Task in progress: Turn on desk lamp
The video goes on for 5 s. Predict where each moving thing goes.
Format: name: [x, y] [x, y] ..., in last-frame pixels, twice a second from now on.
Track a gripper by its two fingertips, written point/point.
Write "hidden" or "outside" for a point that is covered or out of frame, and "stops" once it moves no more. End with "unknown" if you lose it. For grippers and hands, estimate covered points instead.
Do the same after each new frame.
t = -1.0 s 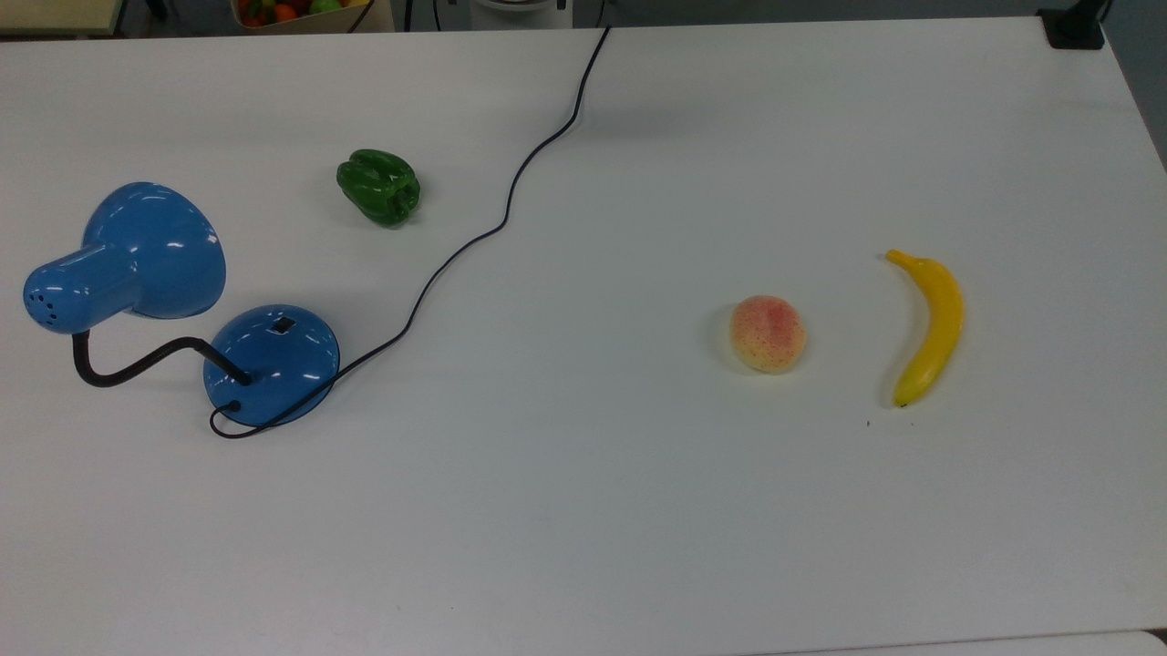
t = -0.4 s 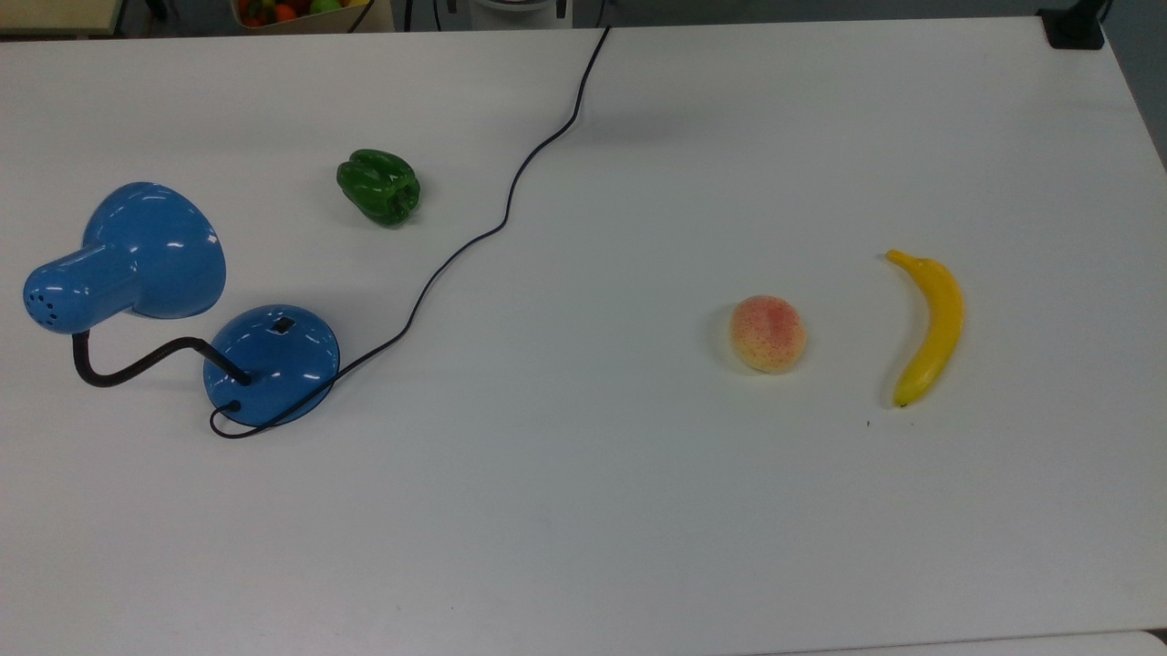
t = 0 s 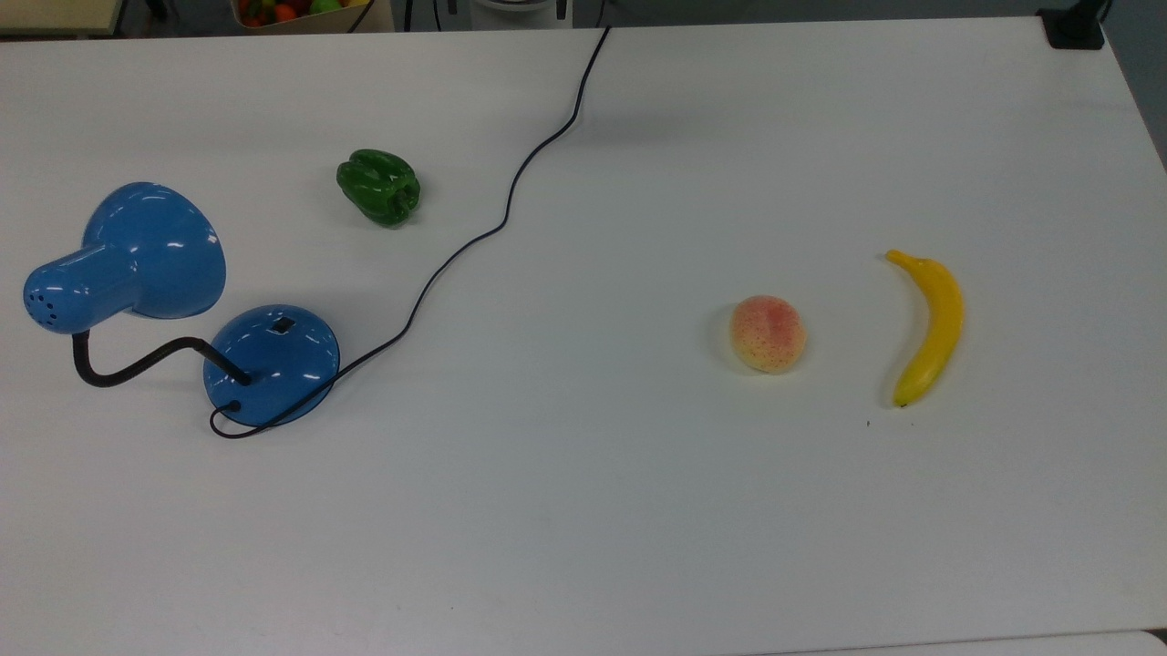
gripper: [456, 8]/[553, 13] [460, 11]/[552, 15] [490, 24]/[522, 25] [495, 40]/[496, 40] [439, 94]/[440, 94] [397, 158]/[398, 158] [349, 234]/[350, 235] [309, 275]/[310, 276] [283, 302]/[284, 302] [279, 315]/[280, 315] [279, 330]/[280, 330]

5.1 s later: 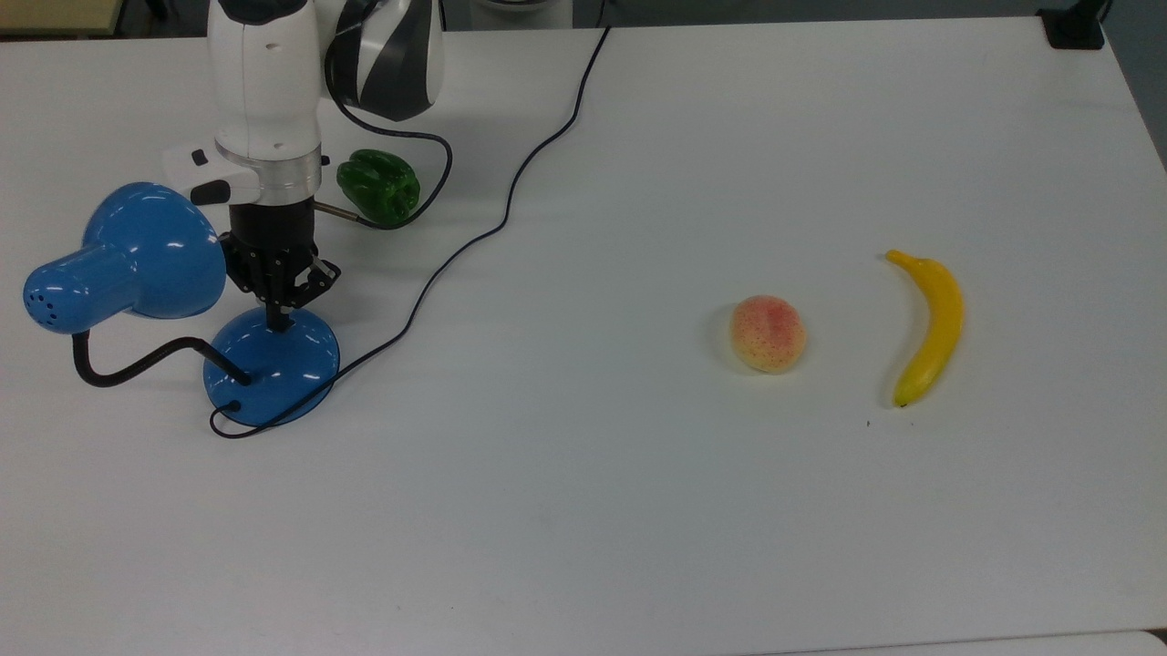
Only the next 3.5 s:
gripper: [279, 330]/[279, 330] [276, 334]/[277, 334] [275, 335]/[276, 336] [270, 337]/[271, 337] [278, 316]/[279, 317] [375, 260]/[376, 260] [472, 145]/[473, 145] [470, 34]/[475, 34]

